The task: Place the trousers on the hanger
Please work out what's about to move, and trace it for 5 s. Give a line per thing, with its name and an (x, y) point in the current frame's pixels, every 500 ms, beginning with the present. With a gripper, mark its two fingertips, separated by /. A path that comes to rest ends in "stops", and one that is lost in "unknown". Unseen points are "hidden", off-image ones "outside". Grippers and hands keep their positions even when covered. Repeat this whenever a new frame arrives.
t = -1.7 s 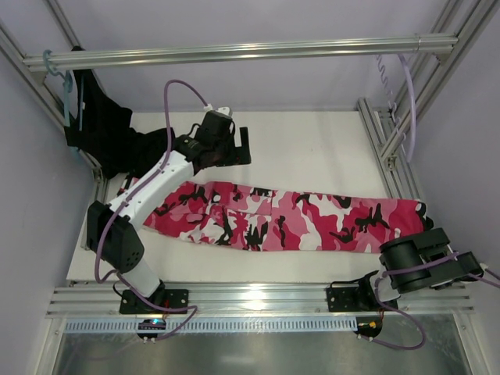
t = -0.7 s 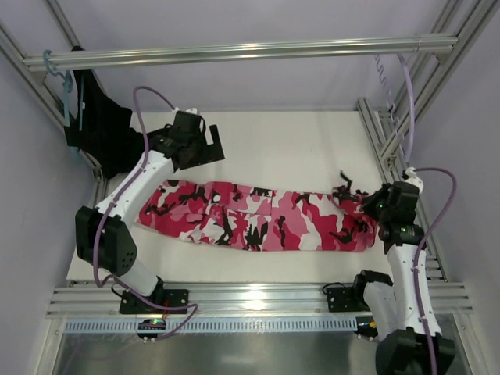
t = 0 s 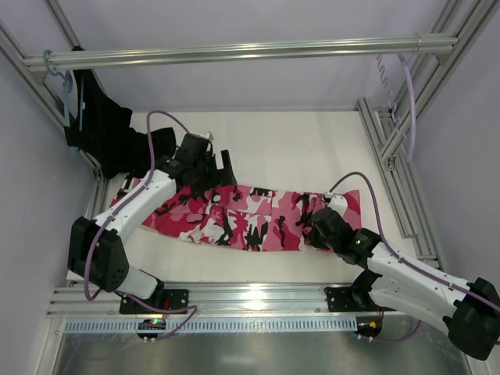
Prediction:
robot's left gripper: (212, 188)/(236, 183) (249, 197)/(272, 192) (273, 208)/(294, 197) (290, 219)/(309, 204) (289, 206)/(301, 199) (314, 230)/(314, 230) (316, 218)/(316, 218) (300, 199)/(300, 199) (287, 203)/(301, 200) (294, 218)/(307, 218) (299, 220)/(311, 221)
robot's right gripper: (310, 235)/(311, 235) (318, 231)/(318, 231) (317, 209)/(317, 209) (319, 211)/(319, 211) (328, 203)/(328, 203) (329, 197)/(329, 197) (321, 200)/(321, 200) (298, 227)/(312, 229) (311, 216)/(329, 219) (322, 220)/(338, 223) (322, 220)/(337, 224)

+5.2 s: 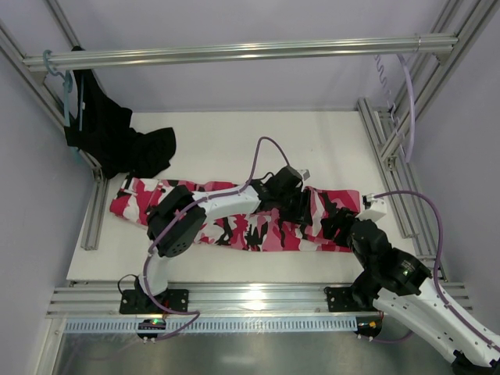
pink camouflage trousers: (237, 216) (237, 216) (236, 216) (236, 216) (237, 216) (239, 216) (237, 214) (230, 210) (219, 212) (225, 213) (233, 214)
robot's left gripper: (302, 224)/(312, 225) (299, 232)/(299, 232) (289, 236)/(296, 236) (284, 208)/(299, 206) (291, 220)/(304, 218) (303, 222)/(304, 222) (303, 207)/(303, 207) (225, 180)/(226, 179) (198, 195)/(198, 195) (269, 170)/(270, 170) (314, 182)/(315, 182)
robot's right gripper: (322, 220)/(337, 224) (322, 221)/(337, 225) (322, 221)/(337, 225) (322, 221)/(337, 225) (320, 222)/(335, 225) (319, 221)/(334, 225) (319, 219)/(334, 223) (304, 207)/(326, 212) (290, 211)/(313, 214) (286, 199)/(308, 199) (293, 196)/(314, 196)

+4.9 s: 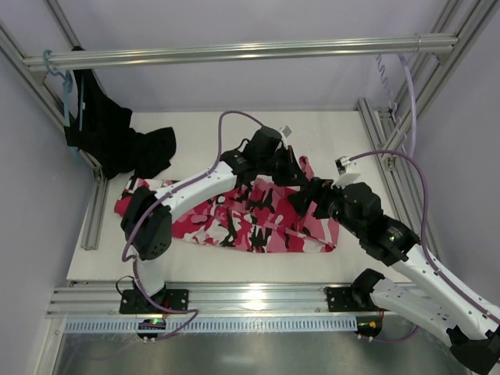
pink camouflage trousers: (233, 214) (233, 214) (232, 214) (231, 214) (231, 214) (230, 214) (229, 214) (216, 213) (205, 213) (210, 214) (245, 215)
robot's left gripper: (308, 184)/(308, 183) (307, 184)/(307, 184) (262, 193)/(263, 193) (237, 194)/(249, 191) (242, 206)/(257, 203) (254, 207)/(261, 205) (251, 204)/(251, 203) (191, 195)/(191, 195) (155, 199)/(155, 199) (165, 205)/(165, 205) (208, 196)/(208, 196)
robot's right gripper: (289, 196)/(310, 196) (301, 206)/(322, 206) (302, 209)/(324, 210) (288, 225)/(302, 223) (285, 225)/(298, 222) (285, 228)/(299, 225) (286, 220)/(306, 218) (292, 210)/(315, 213) (273, 219)/(292, 223) (287, 222)/(287, 222) (315, 218)/(332, 226)

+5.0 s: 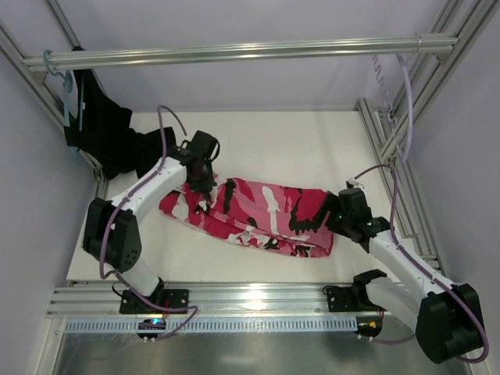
pink camouflage trousers: (248, 215) (241, 210) (237, 211) (234, 212) (231, 214) (249, 211) (253, 210) stops
robot's left gripper: (208, 192)/(208, 191) (178, 179)/(179, 178) (166, 188)/(168, 188) (156, 184)/(172, 182) (165, 212)/(179, 209) (173, 209)/(189, 203) (179, 194)/(194, 189) (167, 201)/(178, 195) (189, 212)/(201, 206) (178, 228)/(191, 219) (178, 184)/(201, 174)
robot's right gripper: (314, 219)/(333, 226) (311, 219)/(332, 227) (304, 219)/(323, 225) (289, 205)/(307, 206) (260, 230)/(271, 229) (296, 216)/(307, 219) (239, 203)/(248, 201) (247, 229)/(256, 227) (248, 229)/(256, 227) (257, 240)/(266, 238) (311, 134)/(341, 134)

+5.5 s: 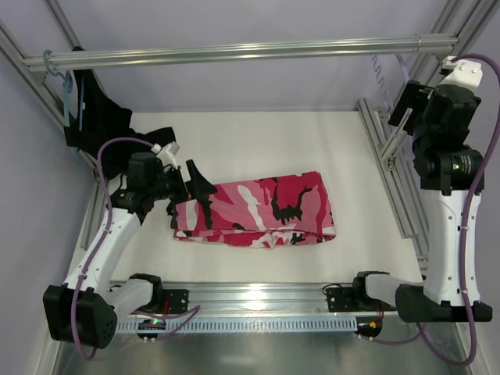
lilac hanger: (397, 98) (397, 98) (400, 97) (402, 96) (405, 97) (411, 96) (417, 99) (414, 106) (394, 129) (342, 164) (290, 169)
robot's left gripper: (198, 195)/(216, 189) (198, 195)/(216, 191) (200, 192)/(216, 188) (200, 191)/(217, 186) (199, 193)/(216, 189) (199, 193)/(216, 189) (199, 192)/(215, 187) (194, 188)/(213, 181) (189, 183)/(209, 175) (219, 186)/(241, 184) (247, 175)/(265, 171)
robot's right gripper: (405, 108)/(441, 118) (395, 131)/(415, 135) (402, 125)/(404, 125) (408, 120)/(411, 121) (411, 119)/(413, 120) (421, 110)/(423, 110) (417, 111)/(420, 111) (413, 125)/(415, 125) (400, 143)/(403, 143) (343, 186)/(345, 186) (292, 186)/(294, 185)

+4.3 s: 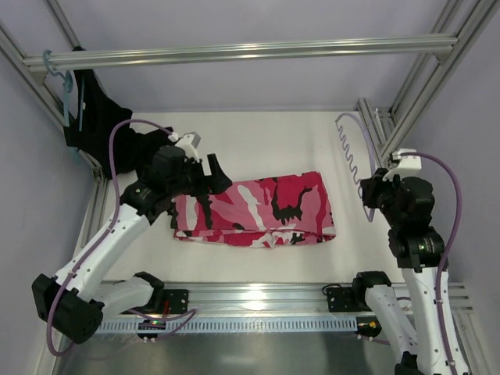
lilac hanger: (359, 162) (308, 167) (271, 174) (256, 184) (254, 194) (251, 197) (249, 201) (251, 202) stops
robot's left gripper: (208, 184)/(231, 182) (239, 177)/(257, 174) (256, 170)/(274, 165) (254, 170)/(266, 167) (244, 181)/(255, 179) (244, 192)/(253, 191) (244, 197)/(251, 196) (245, 201)/(255, 200) (249, 205)/(259, 202) (251, 212)/(264, 211) (251, 213)/(260, 213)
robot's right gripper: (363, 180)/(365, 180) (308, 182)/(310, 181) (275, 192)/(277, 192) (261, 206)/(263, 206) (255, 218)/(257, 218) (251, 229)/(256, 229) (254, 237)/(260, 237) (250, 239)/(255, 239) (249, 240)/(252, 240) stops

